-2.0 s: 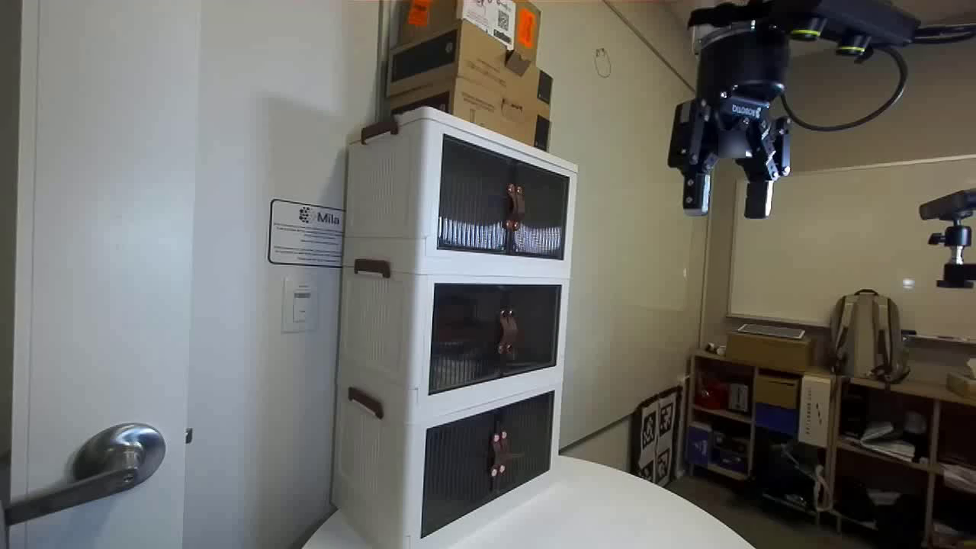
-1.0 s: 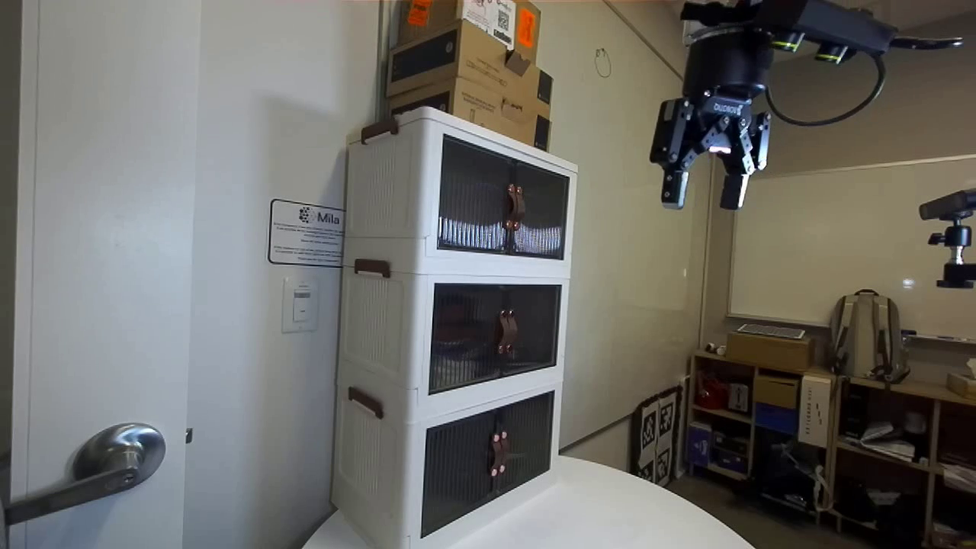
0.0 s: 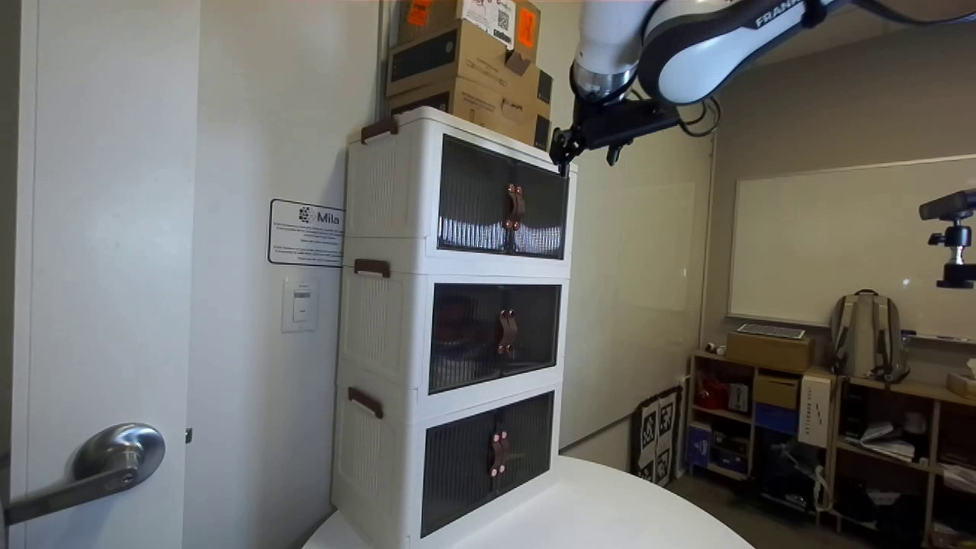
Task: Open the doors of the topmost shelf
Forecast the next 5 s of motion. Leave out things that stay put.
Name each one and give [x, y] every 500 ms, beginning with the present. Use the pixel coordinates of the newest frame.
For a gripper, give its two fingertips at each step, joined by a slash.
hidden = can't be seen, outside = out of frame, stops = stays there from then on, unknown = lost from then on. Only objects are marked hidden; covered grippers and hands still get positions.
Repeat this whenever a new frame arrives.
gripper: [608, 162]/[565, 174] [547, 178]/[508, 192] [529, 180]/[491, 194] [541, 186]/[505, 202] [540, 200]/[511, 210] [525, 206]/[516, 210] [527, 207]/[524, 209] [543, 216]/[539, 217] [544, 217]/[540, 218] [526, 209]/[523, 210] [524, 209]/[521, 209]

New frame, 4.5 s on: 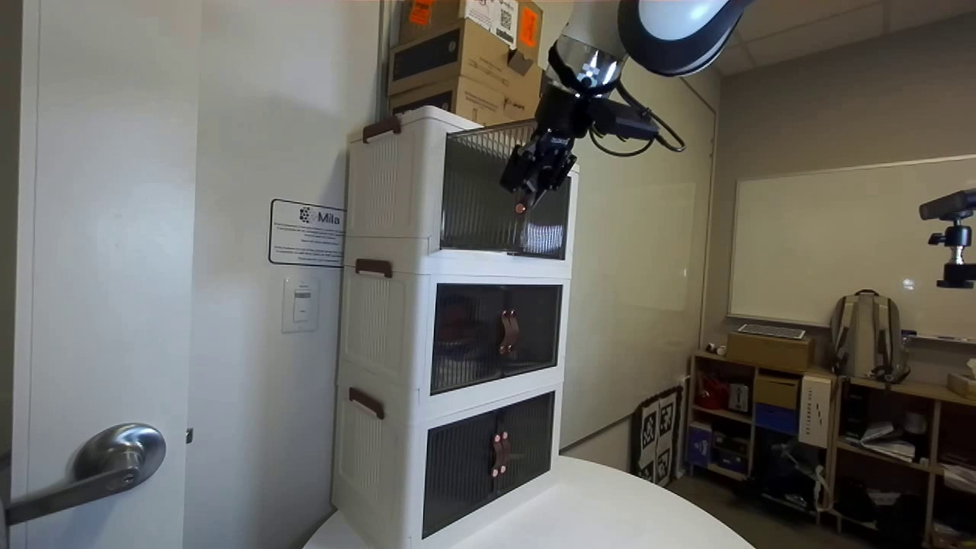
smoky ribbed cabinet door with brown handle: [491, 189] [489, 188] [487, 188] [492, 189] [490, 188] [474, 185] stops
gripper: [525, 209]/[522, 210] [524, 209]/[520, 209] [543, 212]/[524, 216] [551, 207]/[527, 214] [536, 202]/[527, 210] [513, 182]/[516, 186] [509, 168]/[523, 161] [622, 200]/[641, 185] [669, 197]/[664, 189] [615, 204]/[596, 202] [559, 196]/[542, 190]

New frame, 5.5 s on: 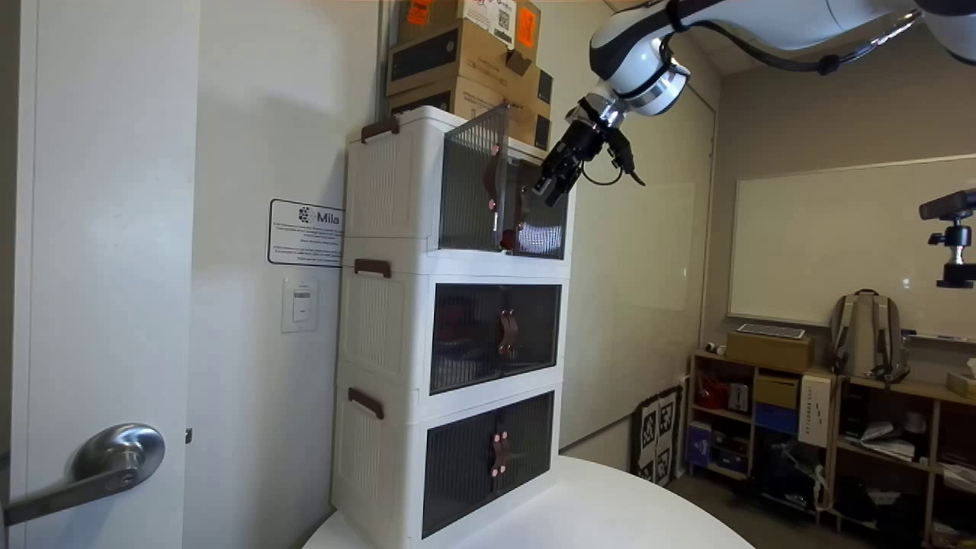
gripper: [550, 207]/[538, 197] [540, 213]/[529, 204] [524, 221]/[515, 211] [523, 219]/[519, 215] [521, 215]/[520, 214] [525, 214]/[524, 214] [557, 208]/[555, 208] [595, 204]/[585, 202] [610, 190]/[580, 191] [582, 166]/[545, 171] [543, 190]/[505, 201]

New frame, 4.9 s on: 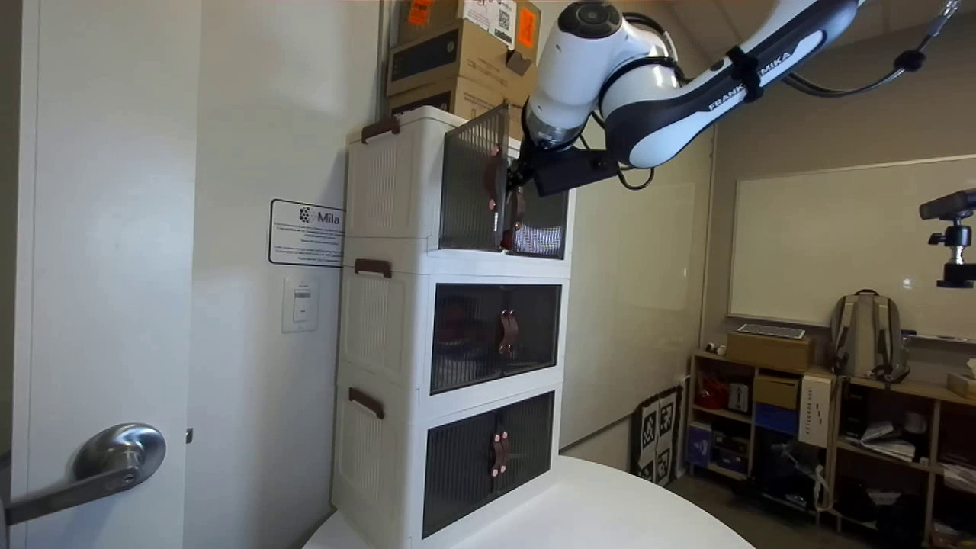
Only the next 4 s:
smoky ribbed cabinet door with brown handle: [538, 210] [538, 210] [539, 210] [544, 210] [549, 210] [566, 210] [589, 212] stops
gripper: [545, 186]/[506, 197] [543, 198]/[506, 211] [549, 196]/[517, 207] [537, 203]/[525, 207] [537, 206]/[534, 207] [575, 206]/[572, 207] [648, 199]/[645, 200] [702, 197]/[684, 200] [696, 211]/[654, 212]

